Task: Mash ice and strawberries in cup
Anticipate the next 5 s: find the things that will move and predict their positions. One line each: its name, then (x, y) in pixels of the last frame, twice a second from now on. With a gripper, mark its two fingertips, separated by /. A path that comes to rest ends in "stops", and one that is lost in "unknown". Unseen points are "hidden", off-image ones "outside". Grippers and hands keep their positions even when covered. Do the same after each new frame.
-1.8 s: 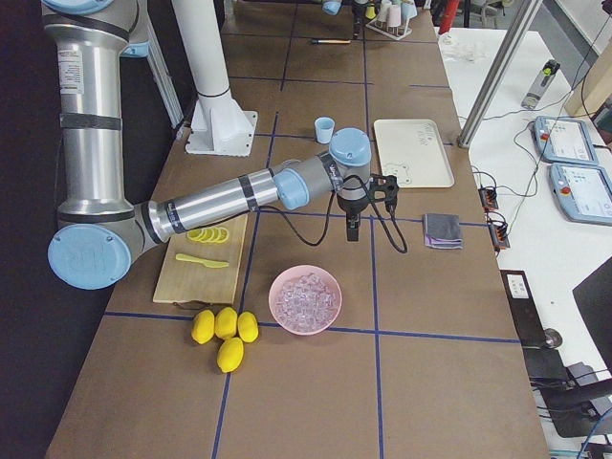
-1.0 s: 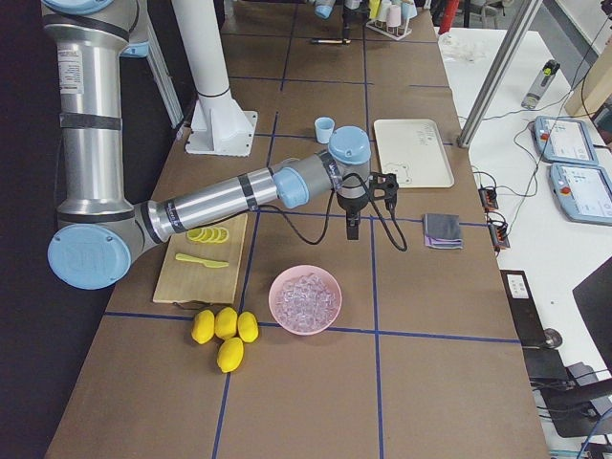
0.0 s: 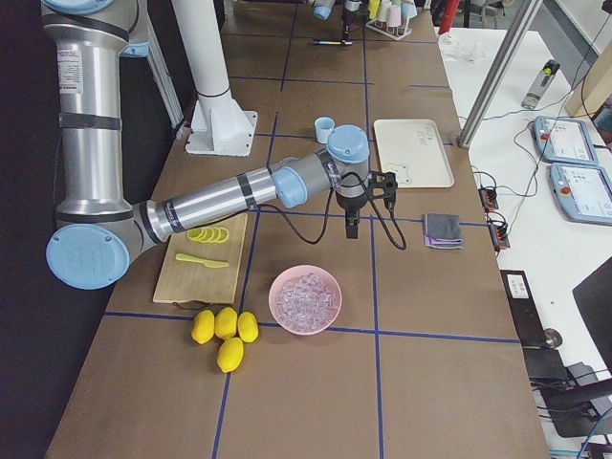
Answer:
metal muddler with black tip: (333, 42) (338, 56) (343, 70) (348, 84) (344, 96) (340, 104) (336, 106) (332, 110) (328, 112) (331, 103) (335, 93)
robot's left gripper: (343, 43)/(342, 46) (352, 42)/(351, 43) (362, 58)/(358, 60) (360, 79)/(355, 83) (353, 86)/(348, 89) (349, 95)/(343, 98) (345, 96)/(339, 99) (340, 100)/(335, 103) (336, 104)/(331, 107) (335, 105)/(329, 107) (342, 85)/(336, 88)

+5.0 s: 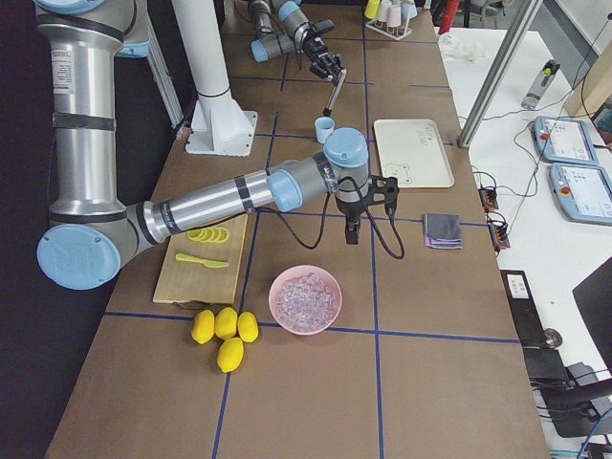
metal muddler with black tip: (335, 93) (342, 81) (349, 69) (341, 57) (336, 46) (333, 39) stops
robot's left gripper: (343, 83)/(337, 86) (359, 68)/(355, 71) (361, 64)/(359, 67) (352, 49)/(352, 52) (345, 47)/(345, 50) (343, 39)/(343, 42) (341, 39)/(341, 42) (340, 40)/(340, 43) (341, 39)/(340, 44) (348, 28)/(347, 37) outside/(354, 4)
robot's right gripper: (357, 211)/(355, 240) (357, 212)/(354, 241) (356, 214)/(353, 243) (356, 216)/(353, 245) (356, 215)/(354, 244) (356, 214)/(354, 243) (356, 214)/(354, 243) (356, 213)/(354, 243) (356, 213)/(354, 242) (357, 212)/(355, 242) (348, 239)/(348, 272)

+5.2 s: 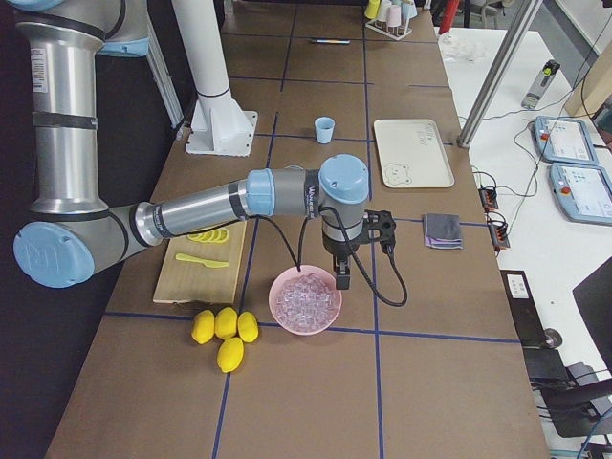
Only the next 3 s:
robot's right gripper: (340, 251)/(342, 284) (324, 275)/(324, 310) (321, 278)/(322, 313) (324, 277)/(326, 311) stops

